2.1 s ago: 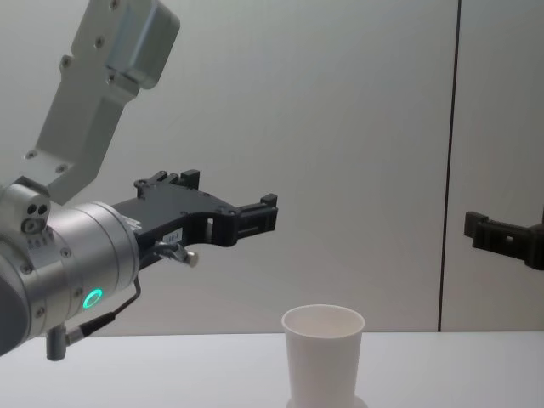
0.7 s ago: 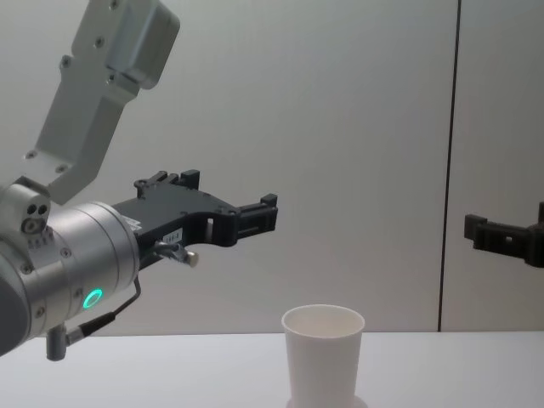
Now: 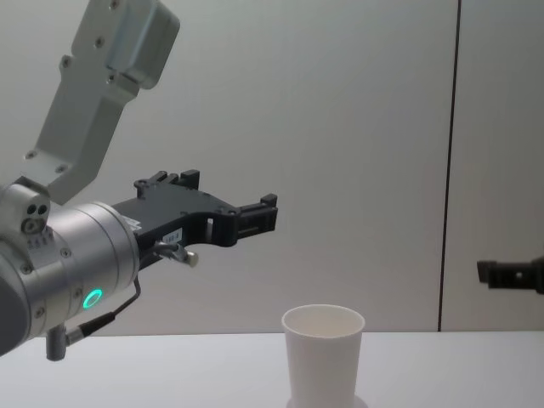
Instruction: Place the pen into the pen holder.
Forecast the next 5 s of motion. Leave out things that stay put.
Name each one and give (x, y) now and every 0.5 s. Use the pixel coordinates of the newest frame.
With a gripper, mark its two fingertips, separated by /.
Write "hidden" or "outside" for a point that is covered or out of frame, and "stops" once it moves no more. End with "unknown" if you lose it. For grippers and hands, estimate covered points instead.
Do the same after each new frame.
right gripper: (483, 272)/(542, 263) (490, 321)/(539, 309) (485, 358)/(529, 342) (474, 372)/(510, 354) (463, 387)/(491, 366) (450, 401)/(476, 381) (435, 406)/(461, 395) (438, 406)/(458, 398) (440, 406)/(455, 401) (443, 403)/(452, 399) (447, 381)/(449, 373)

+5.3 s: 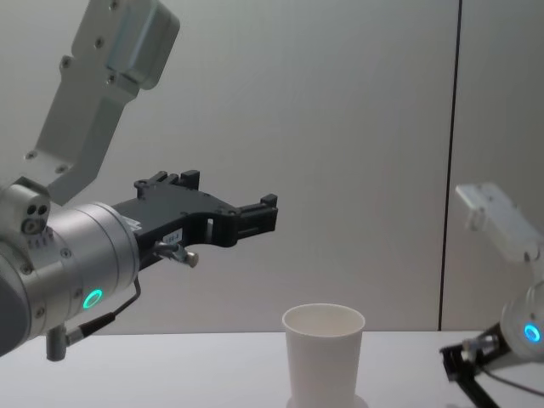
black marker with red ends: (487, 405) (484, 352) (470, 292) (443, 245) (400, 214) (368, 213) (350, 226) (335, 238) (333, 251) (331, 264) (324, 290)
right gripper: (449, 367)/(447, 357) (447, 306)/(450, 298) (435, 246)/(442, 239) (414, 196)/(426, 191) (378, 164)/(393, 159) (350, 164)/(365, 158) (333, 178)/(348, 171) (318, 191)/(334, 184) (316, 204)/(332, 197) (314, 217)/(329, 210) (312, 221)/(339, 212)

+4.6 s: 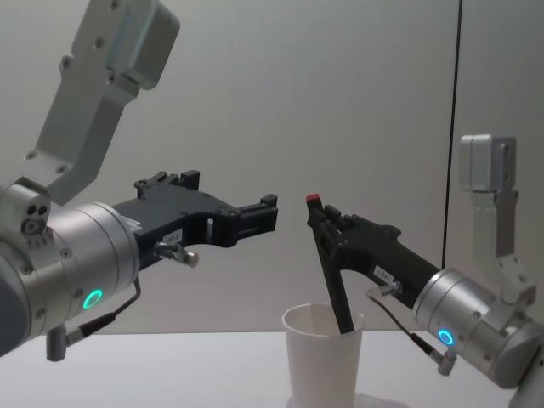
black marker with red ends: (331, 267) (322, 295) (314, 324) (309, 341) stops
left gripper: (270, 211)/(193, 184) (270, 211)/(193, 184) (270, 211)/(193, 184) (270, 211)/(193, 184) (270, 211)/(193, 184) (270, 211)/(193, 184) (270, 211)/(193, 184) (270, 211)/(193, 184) (270, 211)/(193, 184) (266, 222)/(189, 195) (256, 249)/(179, 224)
right gripper: (314, 219)/(329, 212) (312, 221)/(341, 212) (310, 223)/(354, 212) (321, 216)/(374, 207) (369, 195)/(420, 190) (420, 190)/(475, 184) outside outside outside outside outside

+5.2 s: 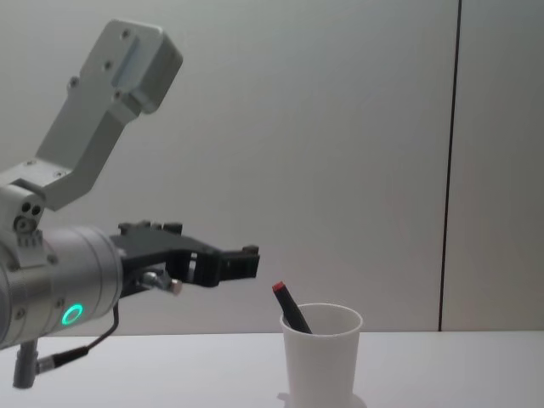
left gripper: (252, 260)/(175, 235) (246, 310)/(167, 293) (249, 372)/(168, 363) outside outside outside outside outside outside outside outside

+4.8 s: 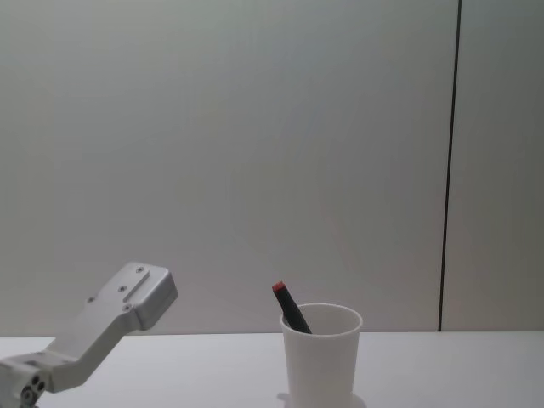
black and clear click pen: hidden hidden hidden (150, 405) (160, 343) (198, 284) (233, 245) (267, 230) (305, 224) (343, 219) (377, 216)
left gripper: outside outside outside outside (147, 365)/(134, 356) (181, 306)/(168, 298) (212, 271)/(201, 262) (246, 257)/(234, 247) (285, 248)/(273, 238) (323, 242)/(311, 232) (357, 239)/(345, 229)

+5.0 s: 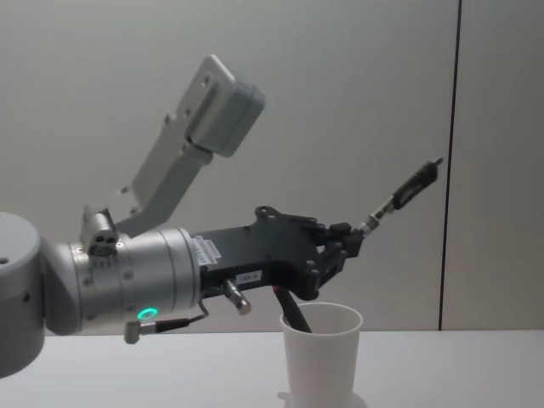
black and clear click pen: (377, 216) (412, 219) (440, 233) (451, 240) (456, 243) stops
left gripper: (357, 239)/(345, 229) (389, 245)/(377, 235) (415, 262)/(401, 252) (423, 270)/(410, 259) (428, 273)/(415, 262) stops

